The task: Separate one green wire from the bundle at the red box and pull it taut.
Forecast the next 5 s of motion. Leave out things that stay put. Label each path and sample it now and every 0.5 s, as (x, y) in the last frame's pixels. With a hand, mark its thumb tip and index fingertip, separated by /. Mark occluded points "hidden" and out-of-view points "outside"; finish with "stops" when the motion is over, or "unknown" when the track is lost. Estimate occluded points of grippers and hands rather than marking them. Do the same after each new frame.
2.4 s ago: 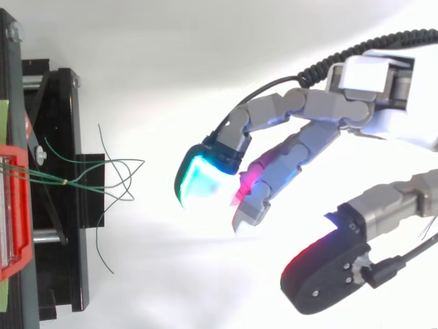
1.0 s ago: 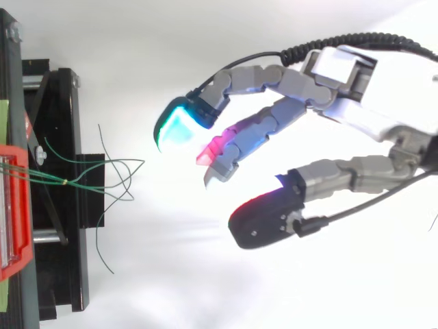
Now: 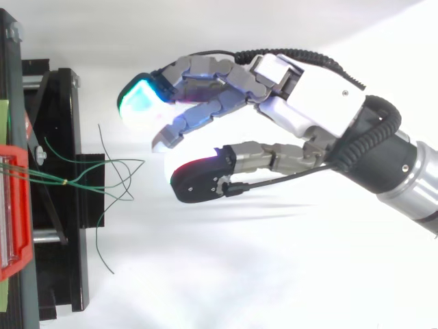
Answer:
single green wire: (79, 176) (79, 178) (79, 182) (81, 194) (83, 198) (90, 198) (96, 199) (99, 205) (101, 204) (99, 203) (101, 207)
green wire bundle: (73, 185) (72, 186) (72, 189) (71, 195) (73, 198) (80, 199) (86, 201) (88, 207) (91, 207) stops
five-fingered robot hand: (168, 173)/(130, 129) (132, 189)/(96, 143) (100, 208)/(66, 158) (89, 234)/(53, 178) (91, 241)/(61, 194) (91, 240)/(72, 201) (91, 238)/(83, 211) (89, 237)/(84, 220) (83, 246)/(72, 222) (75, 235)/(69, 222) (76, 245)/(67, 223)

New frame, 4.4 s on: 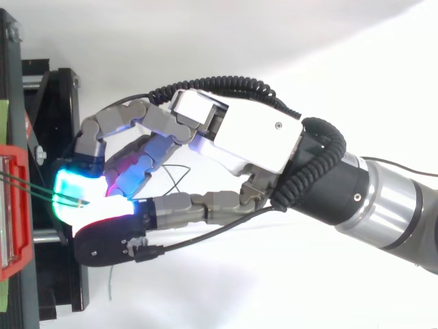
green wire bundle: (89, 206) (89, 211) (90, 206) (90, 209) (91, 208) (93, 210) (93, 213) (92, 212) (92, 217) (91, 222) (88, 230)
five-fingered robot hand: (75, 232)/(69, 221) (77, 248)/(66, 223) (74, 232)/(70, 222) (77, 241)/(71, 221) (76, 235)/(72, 222) (77, 237)/(72, 223) (78, 239)/(74, 224) (74, 233)/(73, 223) (78, 239)/(75, 222) (83, 246)/(77, 222) (83, 251)/(77, 222)

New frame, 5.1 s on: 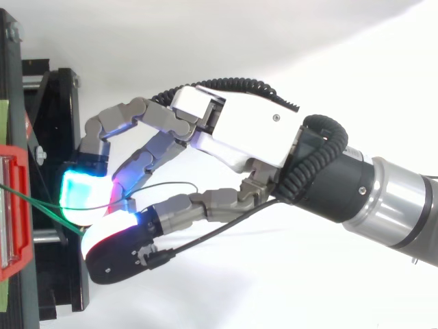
five-fingered robot hand: (83, 252)/(77, 222) (81, 241)/(81, 224) (79, 230)/(85, 225) (82, 222)/(95, 227) (85, 223)/(99, 228) (88, 237)/(97, 228) (89, 242)/(95, 228) (88, 241)/(97, 228) (87, 238)/(98, 229) (83, 237)/(95, 226) (88, 235)/(100, 227)

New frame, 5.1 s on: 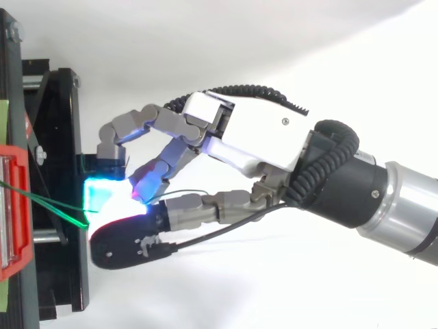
five-fingered robot hand: (90, 235)/(101, 228) (107, 230)/(116, 225) (118, 228)/(127, 226) (125, 227)/(133, 226) stops

